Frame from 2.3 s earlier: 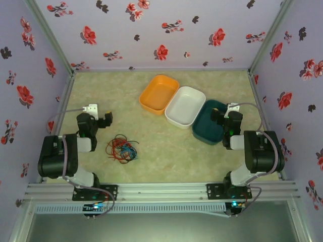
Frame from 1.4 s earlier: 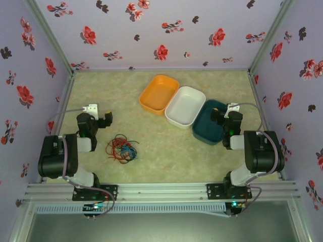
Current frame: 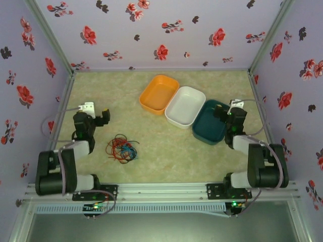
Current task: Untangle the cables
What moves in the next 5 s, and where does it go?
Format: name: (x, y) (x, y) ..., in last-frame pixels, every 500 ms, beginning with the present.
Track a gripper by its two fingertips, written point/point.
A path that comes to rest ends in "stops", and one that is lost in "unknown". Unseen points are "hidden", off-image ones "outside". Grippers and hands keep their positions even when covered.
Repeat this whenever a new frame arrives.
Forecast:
red cable: (118, 148) (118, 148) (122, 146) (128, 143) (135, 141) (142, 139) (148, 137) (148, 136) (148, 135) (149, 134) (153, 133)
red cable: (117, 149) (117, 149) (121, 147) (128, 144) (134, 142) (141, 140) (146, 138) (146, 137) (147, 136) (148, 135) (152, 134)
tangle of red, blue and black cables: (122, 149) (122, 149) (125, 147) (131, 145) (137, 143) (143, 141) (148, 140) (148, 140) (148, 140) (149, 140) (152, 138)
robot's left gripper: (87, 110)/(105, 109) (85, 121)/(100, 112) (104, 146)/(120, 137) (114, 148)/(126, 142) (127, 140)/(131, 138) (148, 130)/(153, 130) (139, 125)/(152, 125) (121, 135)/(138, 132) (130, 146)/(140, 143) (139, 141)/(139, 141) (144, 138)/(145, 138)
robot's right gripper: (220, 106)/(238, 110) (219, 99)/(238, 103) (210, 95)/(230, 98) (203, 91)/(222, 94) (199, 90)/(218, 93) (195, 93)/(214, 96) (182, 105)/(194, 105) (159, 120)/(166, 117) (150, 129)/(153, 127) (150, 129)/(153, 127) (153, 126)/(155, 125)

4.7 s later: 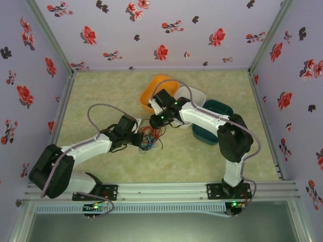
red cable: (151, 133) (155, 134) (156, 134) (156, 134) (156, 134) (155, 133) (156, 127) (155, 123) (154, 120) (154, 120) (149, 127)
red cable: (150, 134) (154, 135) (154, 135) (155, 135) (154, 135) (154, 134) (154, 132) (147, 129) (136, 128) (132, 128) (133, 132)
tangle of red, blue and black cables: (150, 138) (153, 139) (153, 139) (153, 139) (153, 139) (153, 139) (152, 137) (146, 134) (136, 132) (131, 134) (131, 138)
robot's left gripper: (141, 137)/(142, 137) (145, 138)/(145, 138) (145, 138)/(145, 138) (145, 138)/(146, 138) (144, 140)/(145, 140) (143, 141)/(144, 141) (142, 141)/(142, 141) (137, 144)/(137, 144) (126, 140)/(127, 140) (118, 145)/(119, 144) (113, 147)/(120, 145)
robot's right gripper: (153, 126)/(155, 124) (153, 127)/(156, 126) (152, 129)/(156, 127) (153, 131)/(156, 129) (154, 130)/(154, 130) (154, 126)/(154, 126) (159, 116)/(159, 116) (161, 110)/(161, 110) (168, 104)/(168, 104) (176, 98)/(176, 98) (175, 100)/(175, 100)

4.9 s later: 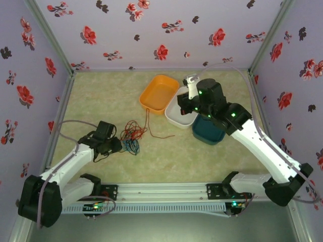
red cable: (149, 127) (147, 128) (148, 128) (148, 128) (149, 128) (150, 117) (157, 107) (169, 97) (190, 99) (210, 106) (219, 120)
robot's left gripper: (115, 147)/(119, 146) (105, 139)/(120, 132) (107, 127)/(120, 119) (112, 127)/(123, 120) (121, 129)/(127, 125) (127, 128)/(127, 128) (129, 131)/(129, 131) (127, 132)/(127, 132) (126, 131)/(126, 131) (122, 130)/(128, 127) (116, 132)/(129, 124)
robot's right gripper: (179, 96)/(179, 96) (160, 116)/(164, 114) (144, 116)/(151, 113) (142, 117)/(146, 115) (146, 116)/(146, 116) (156, 106)/(156, 106) (170, 94)/(170, 94) (182, 85)/(182, 85) (205, 82)/(205, 82) (227, 85)/(227, 85) (224, 93)/(224, 93)

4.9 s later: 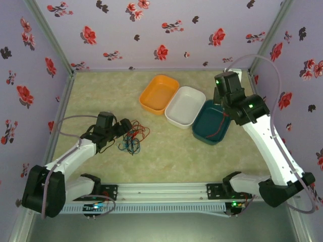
red cable: (220, 120) (215, 121) (212, 126) (212, 130) (213, 130) (210, 129) (208, 128) stops
robot's left gripper: (117, 132)/(129, 124) (114, 131)/(128, 122) (114, 131)/(128, 122) (113, 132)/(127, 123) (112, 132)/(126, 123) (112, 132)/(126, 123) (112, 131)/(126, 123) (111, 129)/(126, 122) (115, 128)/(130, 125) (125, 129)/(135, 128) (132, 123)/(132, 123)
robot's right gripper: (227, 91)/(227, 91) (216, 95)/(216, 95) (217, 107)/(217, 107) (212, 118)/(212, 118) (213, 122)/(213, 122) (212, 116)/(216, 117) (215, 113)/(223, 115) (215, 118)/(222, 120) (218, 127)/(222, 128) (210, 123)/(217, 125) (188, 116)/(195, 116)

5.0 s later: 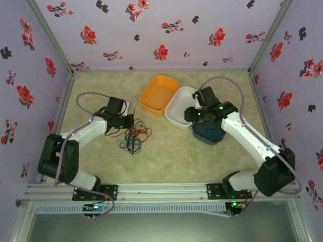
red cable: (137, 127) (136, 126) (136, 123) (134, 117) (133, 111) (132, 107) (133, 106) (134, 106) (149, 102) (183, 99) (207, 105)
robot's left gripper: (132, 123)/(133, 123) (134, 120)/(134, 120) (132, 113)/(132, 113) (127, 96)/(128, 96) (124, 92)/(125, 92) (122, 89)/(122, 89) (121, 89)/(121, 89) (119, 91)/(119, 91) (129, 110)/(135, 109) (122, 112)/(137, 108) (116, 113)/(132, 109)
robot's right gripper: (187, 116)/(194, 116) (154, 119)/(160, 118) (149, 123)/(154, 121) (155, 121)/(161, 118) (145, 125)/(150, 119) (142, 126)/(146, 120) (139, 122)/(143, 118) (139, 116)/(139, 116) (150, 106)/(151, 106) (184, 95)/(184, 95) (209, 97)/(210, 97)

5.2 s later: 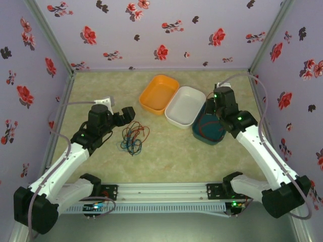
red cable: (212, 108) (218, 124) (216, 125) (214, 126) stops
robot's left gripper: (116, 113)/(132, 109) (117, 115)/(133, 111) (117, 116)/(133, 112) (118, 118)/(133, 114) (117, 119)/(133, 114) (117, 119)/(133, 114) (117, 119)/(133, 115) stops
robot's right gripper: (213, 101)/(213, 101) (213, 112)/(214, 112) (210, 124)/(210, 124) (206, 124)/(209, 125) (209, 117)/(216, 119) (201, 115)/(206, 117) (198, 115)/(202, 116) (201, 115)/(201, 115) (201, 119)/(202, 119) (201, 116)/(204, 116) (200, 108)/(206, 109)

